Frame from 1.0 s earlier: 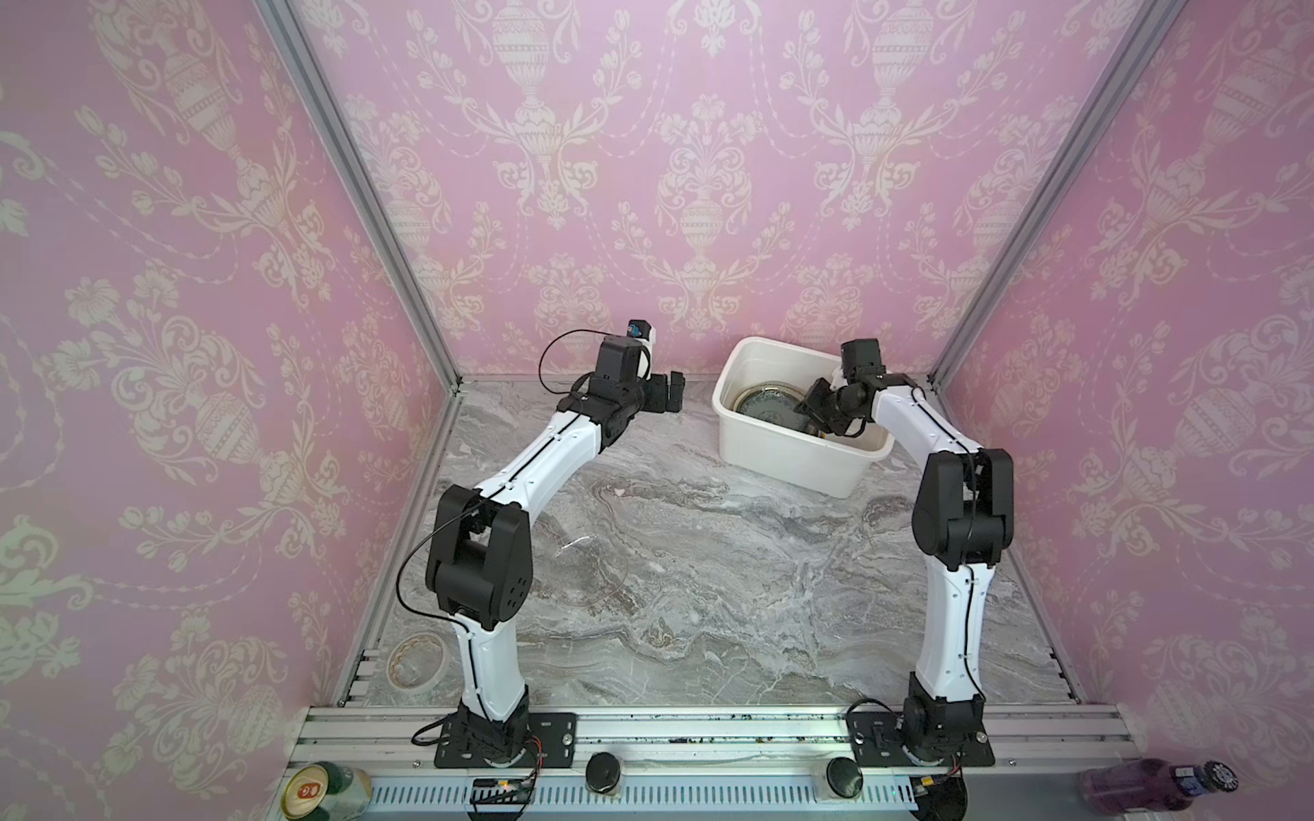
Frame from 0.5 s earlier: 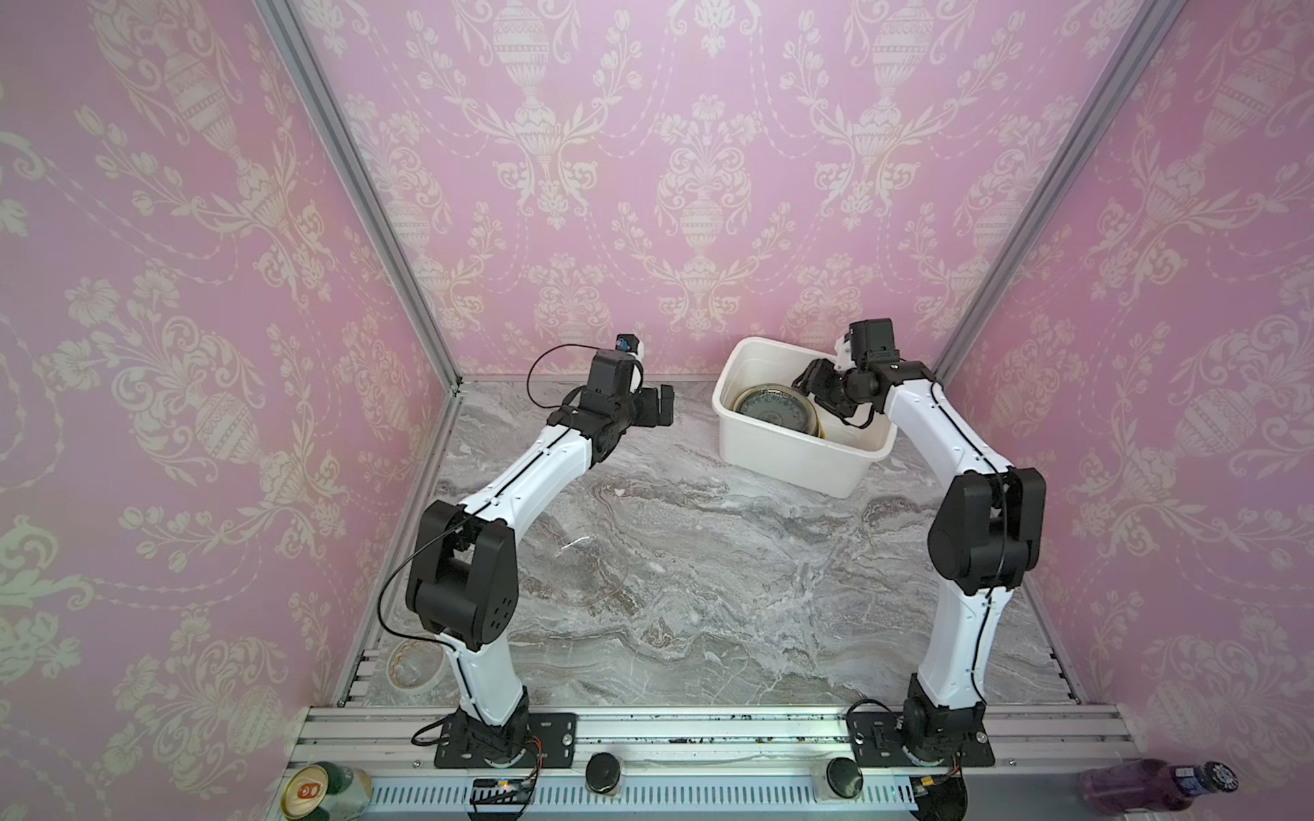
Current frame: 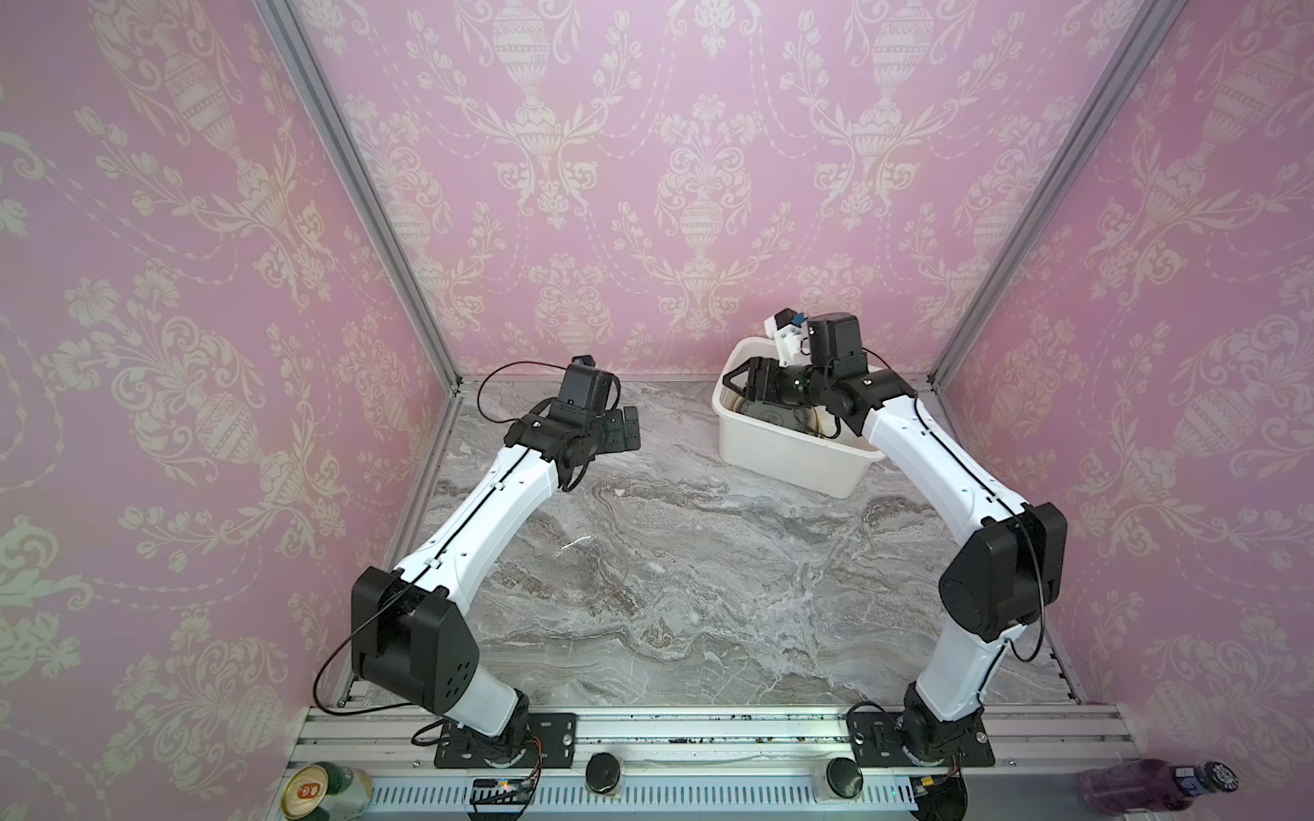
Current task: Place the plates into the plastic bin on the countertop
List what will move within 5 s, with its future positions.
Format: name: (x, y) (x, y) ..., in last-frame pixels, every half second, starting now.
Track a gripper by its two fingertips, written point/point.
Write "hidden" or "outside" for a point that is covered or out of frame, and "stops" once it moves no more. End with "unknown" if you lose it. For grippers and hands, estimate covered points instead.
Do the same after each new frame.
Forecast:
clear glass plate: (587, 566) (587, 566) (587, 566) (587, 566) (593, 561) (611, 537) (665, 463) (747, 372) (768, 381) (772, 399) (772, 407)
robot's left gripper: (577, 432)/(630, 426) (525, 548)/(577, 526) (528, 606)/(574, 577) (547, 592)/(587, 562) (564, 571)/(595, 549) (563, 566)/(598, 541) (556, 460)/(593, 439) (607, 384)/(645, 373) (635, 373)/(674, 365) (637, 364)/(676, 356) (639, 360)/(678, 352)
robot's right gripper: (724, 380)/(747, 386) (644, 503)/(662, 501) (618, 560)/(636, 558) (613, 559)/(632, 559) (609, 554)/(620, 555) (628, 536)/(629, 537) (687, 445)/(689, 446) (769, 367)/(771, 368) (795, 383)/(797, 385) (797, 398)/(798, 399) (795, 403)/(799, 407)

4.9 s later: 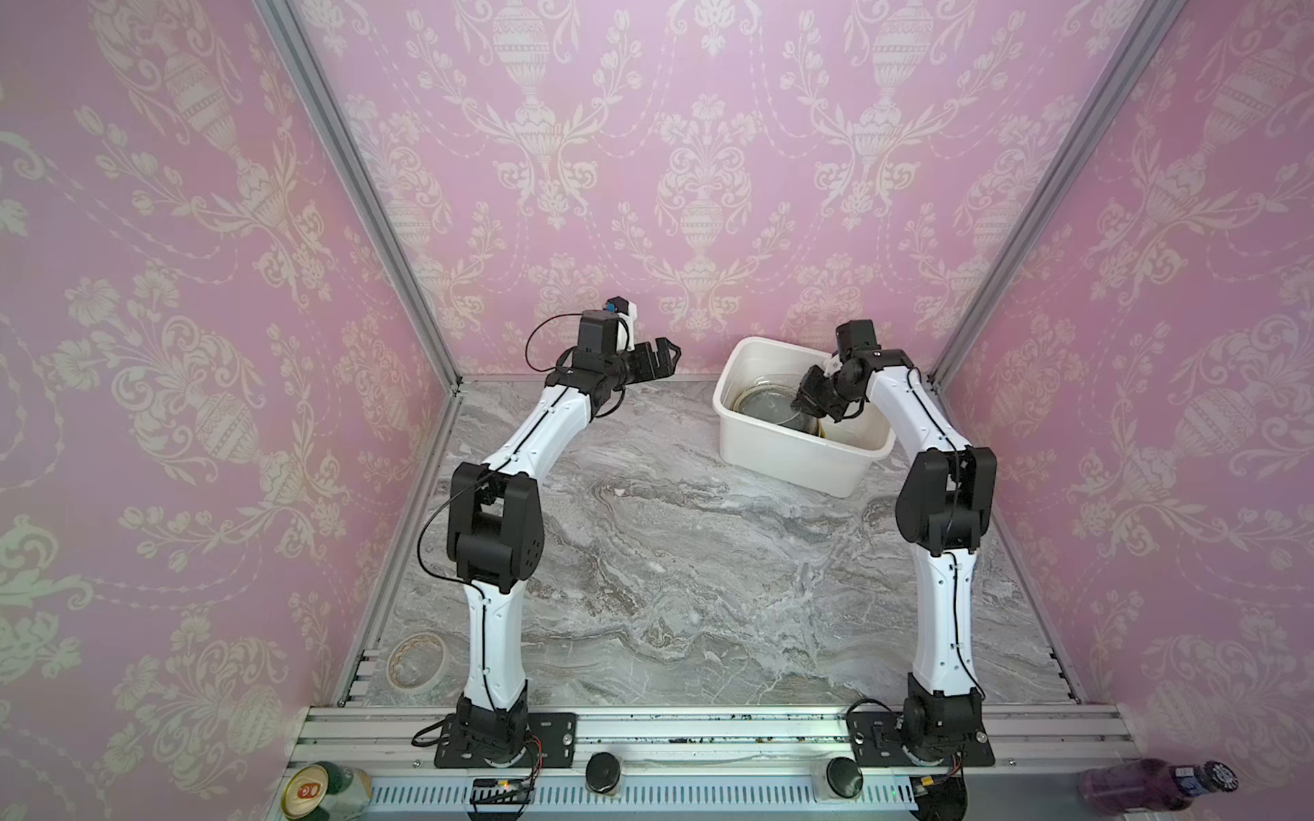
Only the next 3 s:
robot's left gripper: (639, 359)/(678, 351) (639, 361)/(679, 352) (639, 371)/(678, 363) (631, 384)/(672, 377) (558, 420)/(610, 413) (465, 541)/(520, 520) (477, 534)/(529, 517)
robot's right gripper: (795, 404)/(799, 407) (795, 403)/(804, 410) (803, 397)/(816, 406) (815, 363)/(833, 374) (840, 410)/(864, 419) (844, 504)/(881, 511) (837, 499)/(886, 501)

